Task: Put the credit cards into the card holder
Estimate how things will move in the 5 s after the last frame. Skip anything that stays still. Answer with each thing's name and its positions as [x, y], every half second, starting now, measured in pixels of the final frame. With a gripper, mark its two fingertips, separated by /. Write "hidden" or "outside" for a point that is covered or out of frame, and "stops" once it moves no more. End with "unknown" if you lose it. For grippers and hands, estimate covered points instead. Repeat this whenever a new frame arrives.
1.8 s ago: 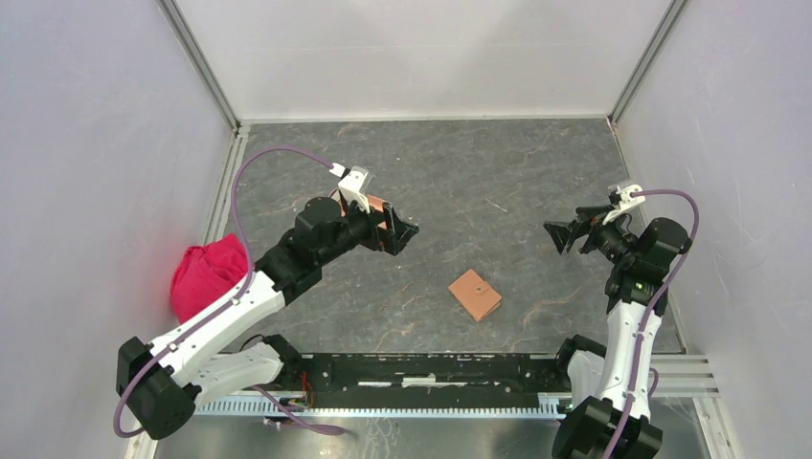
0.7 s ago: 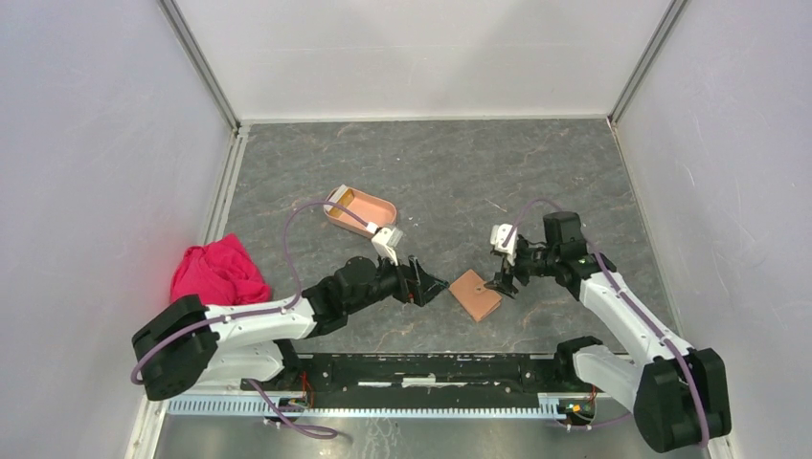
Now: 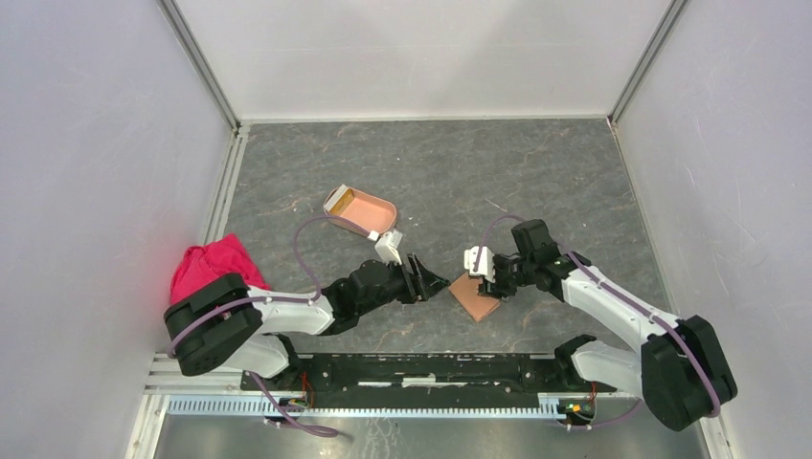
robot's right gripper: [478, 293]/[478, 276] [478, 297]/[478, 281] [476, 297]/[476, 284] stops

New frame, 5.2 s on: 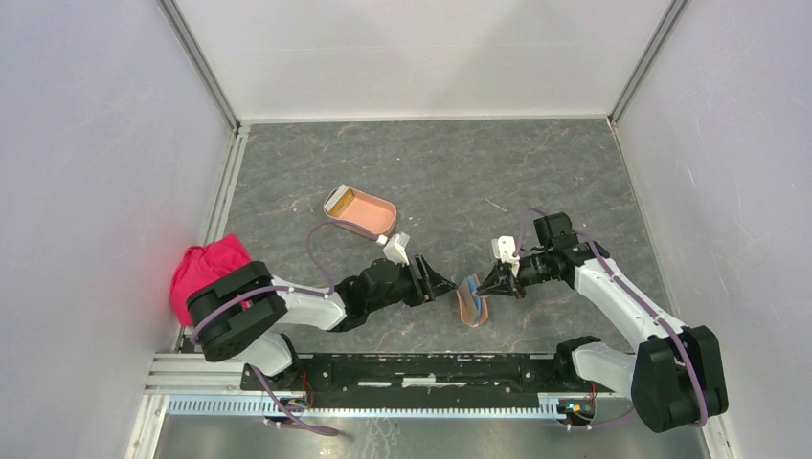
brown leather card holder: [472, 301] [473, 299] [467, 289] [474, 284] [470, 285] [459, 287] [458, 288] [458, 288] [458, 288] [459, 288] [465, 293]
robot's left gripper: [442, 289]/[455, 285] [447, 290]/[456, 287] [439, 281]/[439, 281] [442, 274]/[444, 273] [439, 274]/[442, 273] [441, 266]/[446, 265] [448, 273]/[454, 272] [436, 270]/[449, 269] [437, 283]/[450, 283] [451, 283]/[461, 284] [472, 279]/[481, 277]
robot's right gripper: [476, 290]/[476, 290] [477, 290]/[477, 290] [484, 270]/[484, 270] [498, 268]/[508, 252] [497, 259]/[508, 239] [489, 270]/[495, 253] [485, 282]/[488, 263] stops

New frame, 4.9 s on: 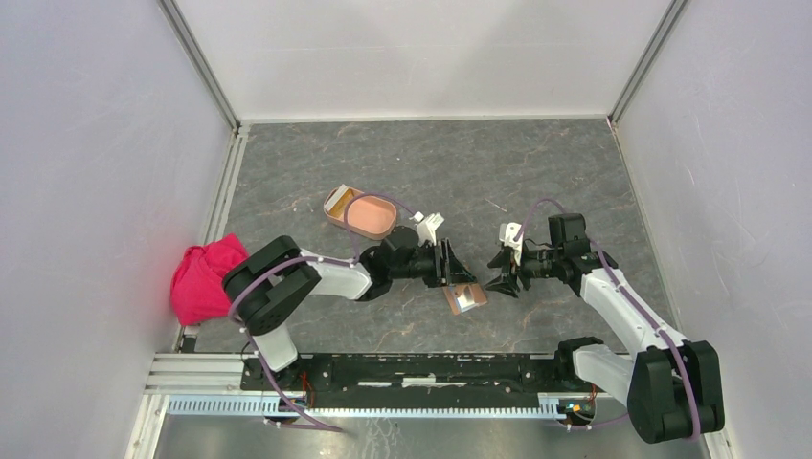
brown leather card holder: [464, 293] [470, 292] [477, 289] [479, 284] [477, 277] [476, 270] [475, 268] [472, 266] stops
robot's left gripper: [467, 281]/[476, 280] [479, 275]/[488, 272] [481, 269]/[490, 264] [478, 266]/[490, 259] [467, 261]/[479, 256] [471, 259]/[475, 258] [486, 262]/[488, 262] [475, 264]/[480, 262] stops
robot's right gripper: [484, 285]/[487, 266] [487, 284]/[491, 259] [490, 274]/[499, 252] [498, 263]/[502, 257] [499, 261]/[499, 261] [497, 262]/[497, 262] [495, 262]/[495, 262] [495, 262]/[497, 261] [506, 249]/[517, 241] [491, 243]/[491, 243] [495, 253]/[495, 253]

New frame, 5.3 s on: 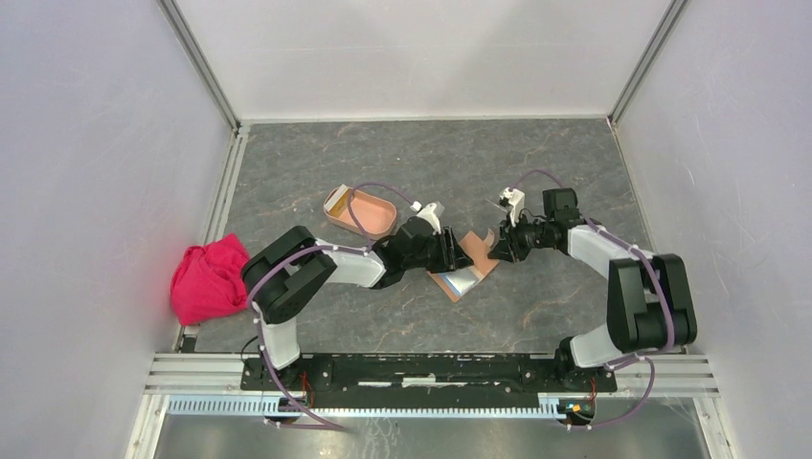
robot's left gripper: [461, 263]/[471, 261] [454, 267]/[464, 267] [467, 256]/[478, 255] [467, 252]/[479, 252] [469, 250]/[482, 250] [469, 250]/[482, 251] [470, 251]/[482, 252] [470, 252]/[483, 253] [477, 244]/[490, 245] [471, 244]/[484, 246] [465, 250]/[478, 252]
robot's right gripper: [489, 254]/[491, 251] [485, 254]/[487, 248] [495, 255]/[496, 253] [499, 264]/[502, 262] [500, 233]/[503, 228] [507, 242]/[507, 242] [507, 245]/[508, 244] [495, 238]/[497, 234] [493, 244]/[496, 238] stops

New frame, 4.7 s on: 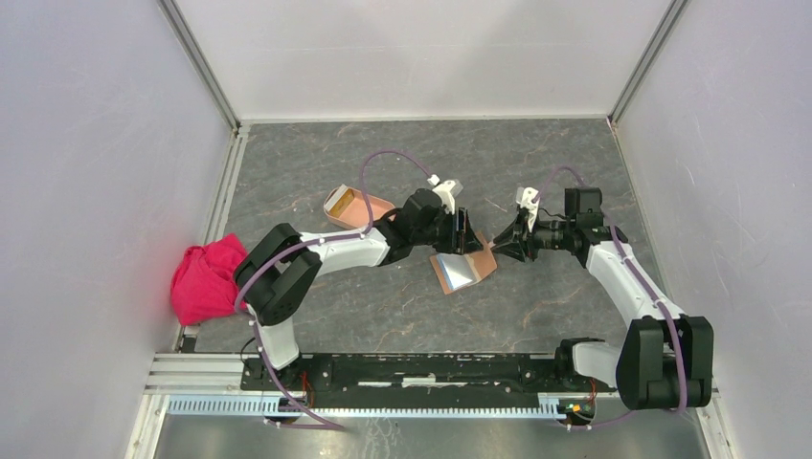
robot's left gripper: [468, 245]/[481, 247] [468, 247]/[481, 249] [472, 253]/[483, 254] [467, 255]/[479, 256] [454, 263]/[464, 263] [454, 259]/[465, 259] [445, 244]/[460, 247] [411, 252]/[434, 251] [433, 252]/[449, 250] [438, 253]/[451, 252] [446, 253]/[457, 251]
robot's right gripper: [492, 248]/[493, 241] [491, 249]/[493, 241] [491, 254]/[491, 253] [495, 260]/[495, 260] [494, 261]/[495, 260] [484, 251]/[486, 245] [486, 253]/[487, 244] [487, 257]/[491, 239] [486, 260]/[491, 245] stops

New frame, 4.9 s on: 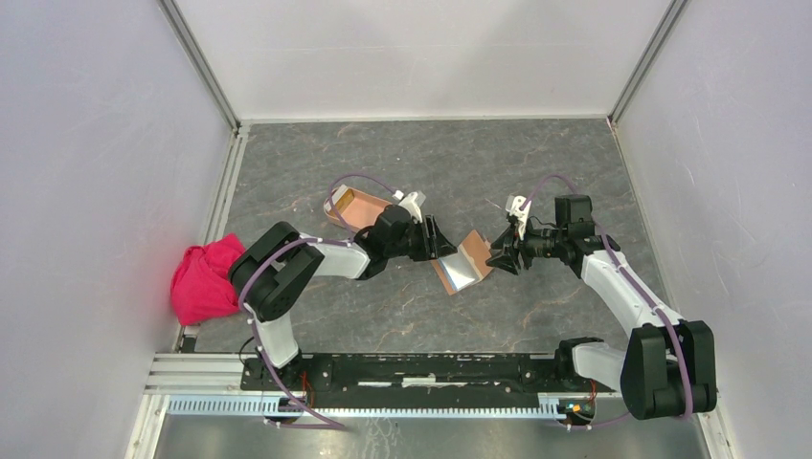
robot's left gripper: [445, 251]/[456, 250] [442, 252]/[454, 250] [440, 253]/[453, 251] [439, 255]/[453, 253] [447, 256]/[459, 254] [467, 252]/[477, 249] [477, 248]/[487, 243] [476, 249]/[485, 244] [463, 258]/[472, 253] stops

